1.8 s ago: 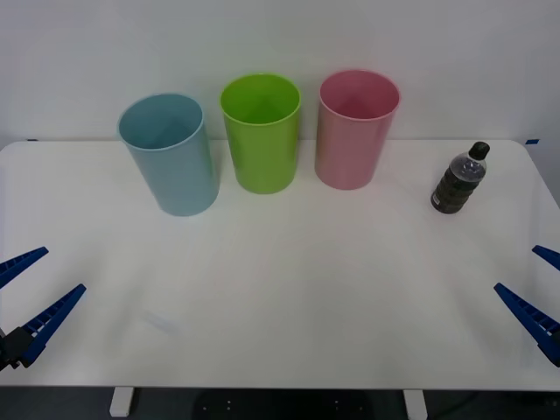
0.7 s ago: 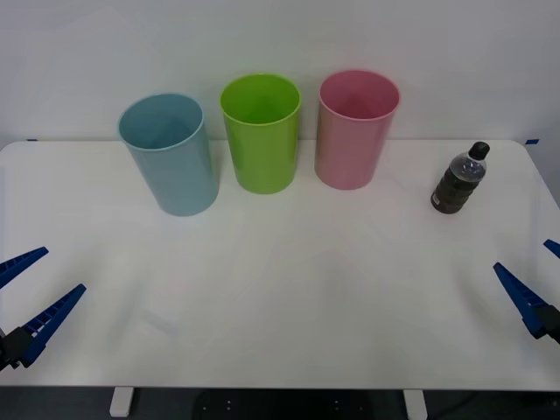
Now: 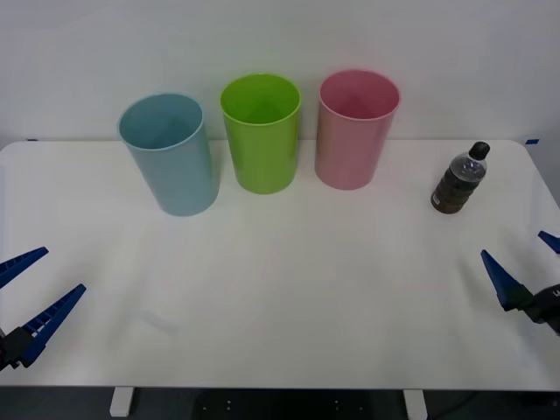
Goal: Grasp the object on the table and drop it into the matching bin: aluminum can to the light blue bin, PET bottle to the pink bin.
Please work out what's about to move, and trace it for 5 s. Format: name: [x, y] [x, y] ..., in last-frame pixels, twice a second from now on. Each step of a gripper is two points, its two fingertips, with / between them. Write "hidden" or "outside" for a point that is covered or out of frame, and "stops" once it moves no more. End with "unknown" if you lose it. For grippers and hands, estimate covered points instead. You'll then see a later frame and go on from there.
robot's right gripper: [486, 251]/[538, 235] [473, 235]/[522, 222] [460, 221]/[508, 210] [450, 207]/[496, 199] [444, 195]/[490, 187] [436, 181]/[484, 173] [430, 179]/[476, 172] [438, 179]/[468, 174] [445, 176]/[456, 174] [443, 171]/[454, 169] [446, 169]/[457, 169]

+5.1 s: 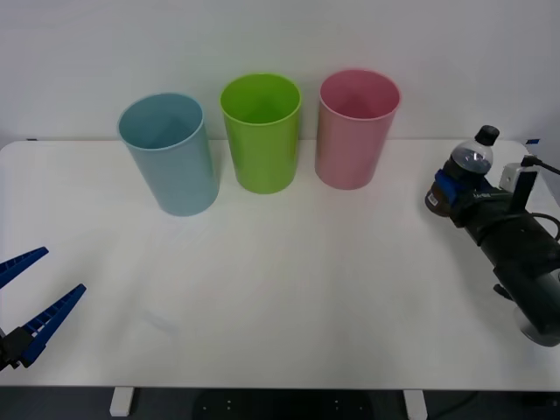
PET bottle with black cap: [460, 173] [452, 152] [448, 117] [435, 85] [415, 58] [395, 36] [378, 35] [369, 50] [364, 97] hidden hidden
robot's right gripper: [446, 169]/[457, 169] [437, 151]/[447, 151] [428, 114]/[436, 115] [419, 66]/[428, 66] [395, 40]/[405, 39] [376, 35]/[386, 33] [357, 36]/[368, 34] [355, 34]/[366, 31] [343, 37]/[378, 28] [348, 37]/[394, 26] [372, 56]/[419, 42]

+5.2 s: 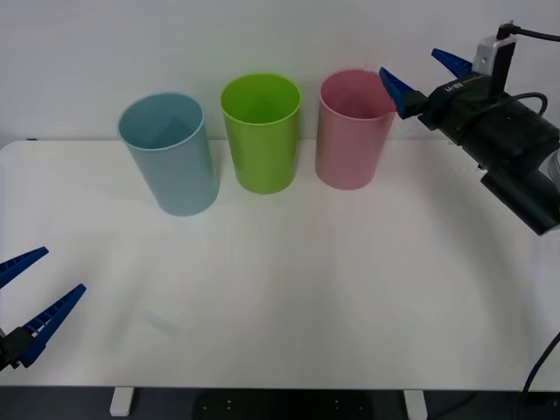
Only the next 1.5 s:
robot's right gripper: [385, 69]/[432, 52] [417, 116]/[462, 93] [431, 186]/[471, 149] [442, 250]/[477, 207]

